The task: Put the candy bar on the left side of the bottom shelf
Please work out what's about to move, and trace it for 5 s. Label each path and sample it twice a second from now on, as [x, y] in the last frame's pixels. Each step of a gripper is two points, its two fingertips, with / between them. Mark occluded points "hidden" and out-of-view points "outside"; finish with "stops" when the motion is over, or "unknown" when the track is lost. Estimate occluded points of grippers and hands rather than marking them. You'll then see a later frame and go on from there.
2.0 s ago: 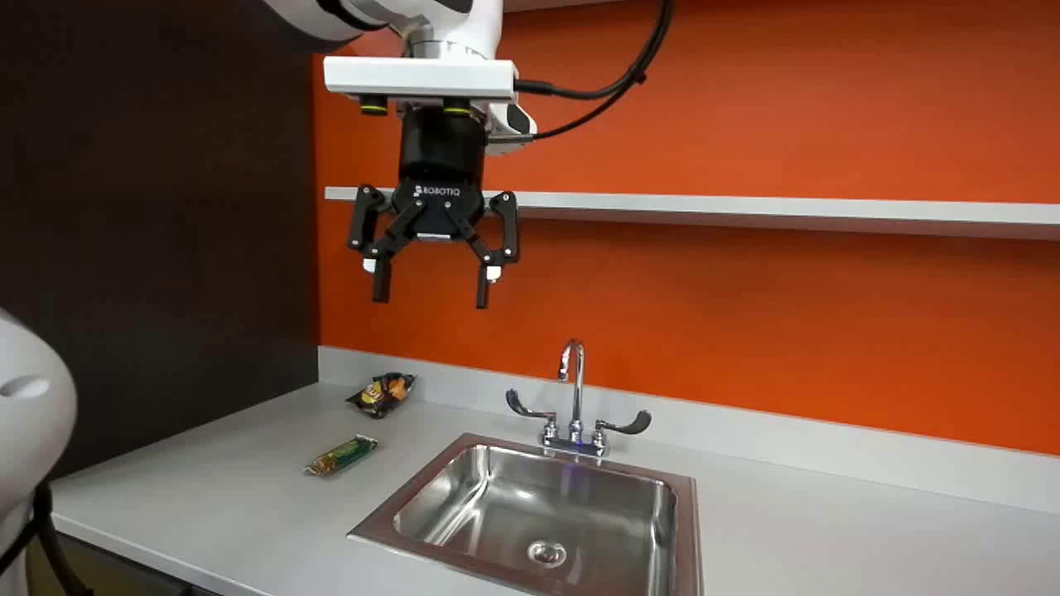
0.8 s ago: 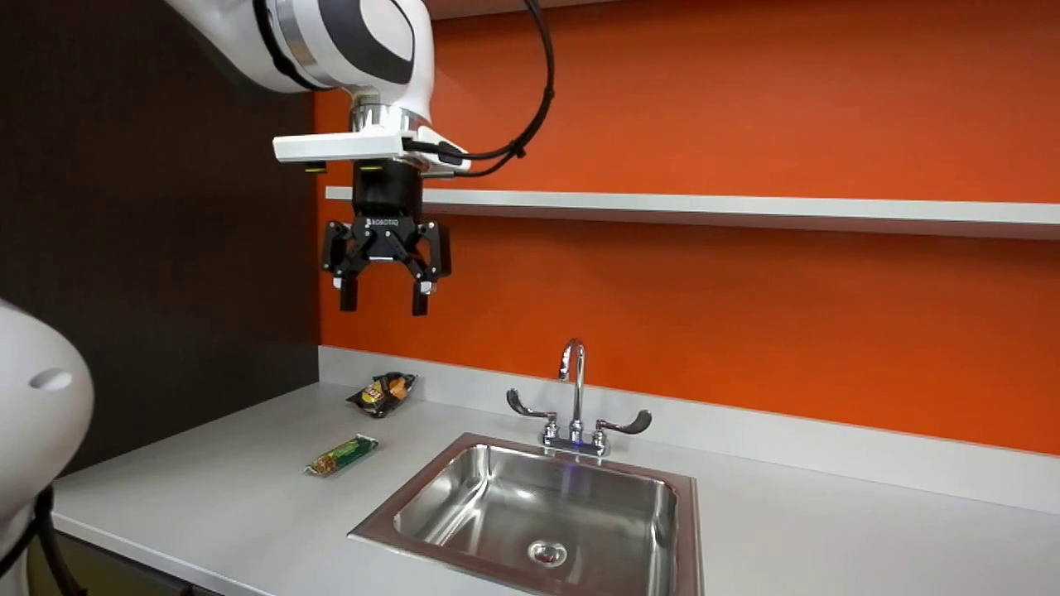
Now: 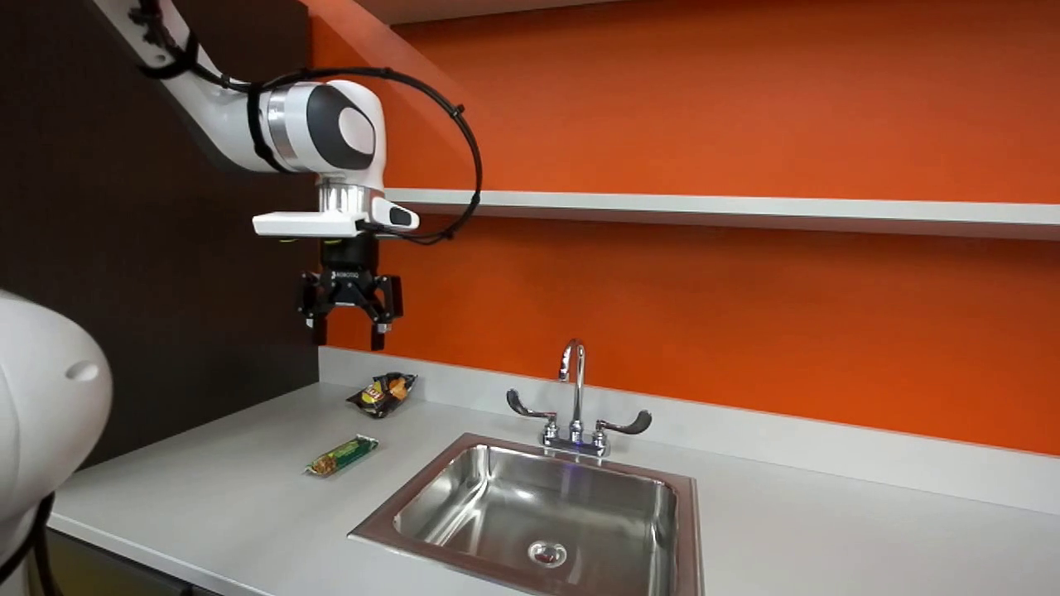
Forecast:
gripper: [378, 350]/[323, 346] [383, 375]/[333, 371] [385, 374]/[335, 369] [384, 377]/[335, 372] [377, 389]/[330, 384] [363, 404]/[322, 397] [363, 426]/[324, 419] [360, 446]/[323, 439] [359, 453]/[321, 445] [359, 456]/[322, 447] [354, 461]/[328, 454]

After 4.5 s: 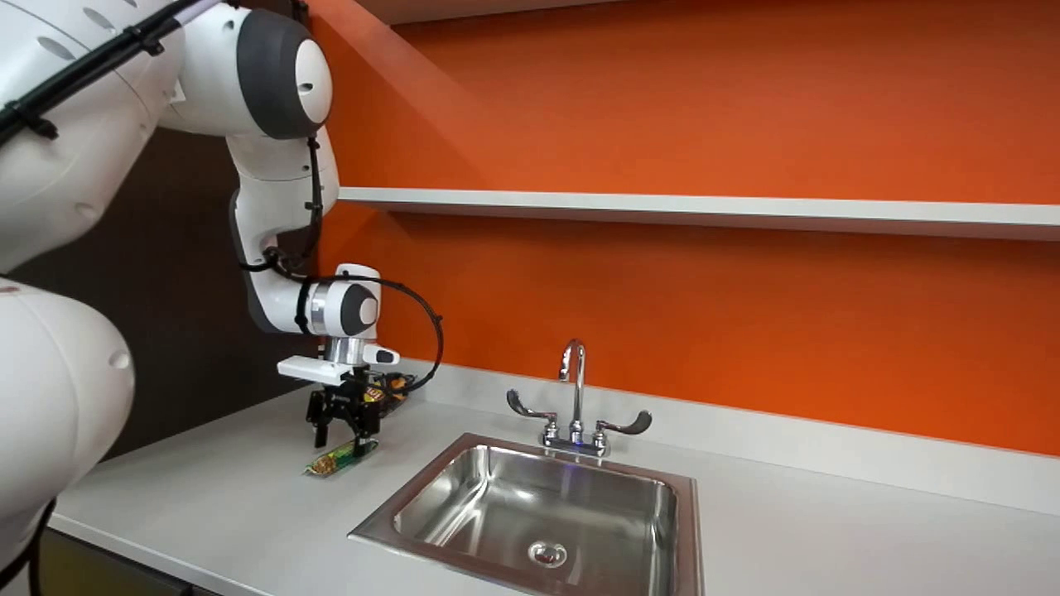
green candy bar: [341, 455] [342, 449] [343, 442] [344, 434] [332, 400] [322, 331] [316, 245] [340, 208] [365, 170] [386, 165] [405, 171]
gripper: [359, 456]/[322, 447] [354, 460]/[327, 454] [350, 461]/[333, 456] [355, 440]/[339, 435] [345, 409]/[328, 405] [336, 335]/[317, 332] [328, 242]/[309, 240] [348, 182]/[329, 182] [376, 163]/[358, 164] [404, 166]/[388, 168] [416, 167]/[401, 169]

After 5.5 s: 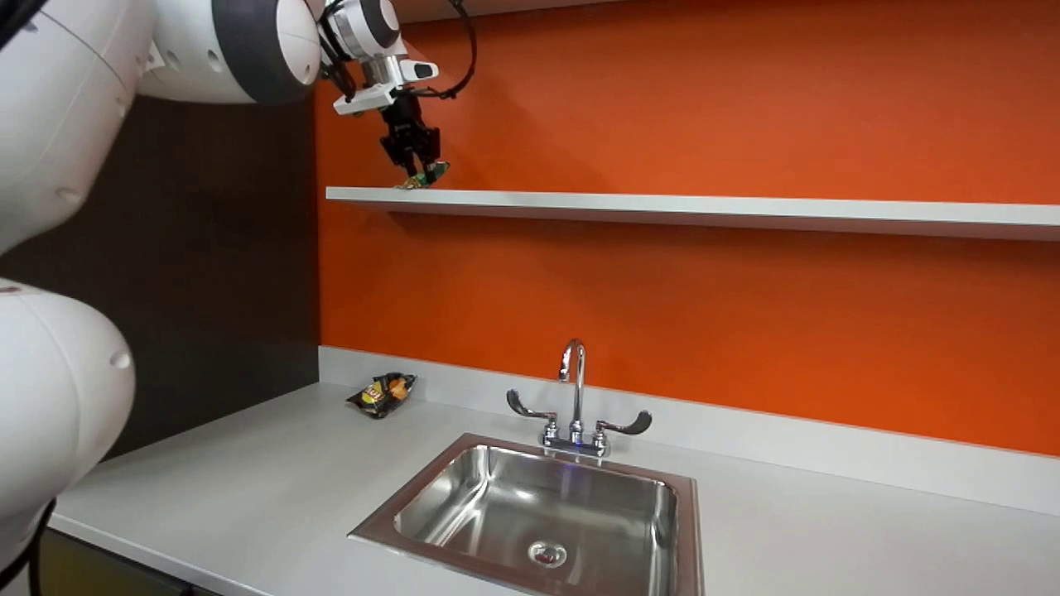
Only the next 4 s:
gripper: [433, 182]/[419, 184] [448, 188]/[421, 192] [432, 166]/[399, 171] [429, 156]/[396, 161] [421, 137]/[387, 145] [400, 139]/[362, 147] [362, 186]/[318, 190] [346, 270]/[302, 269] [348, 345]/[301, 341]

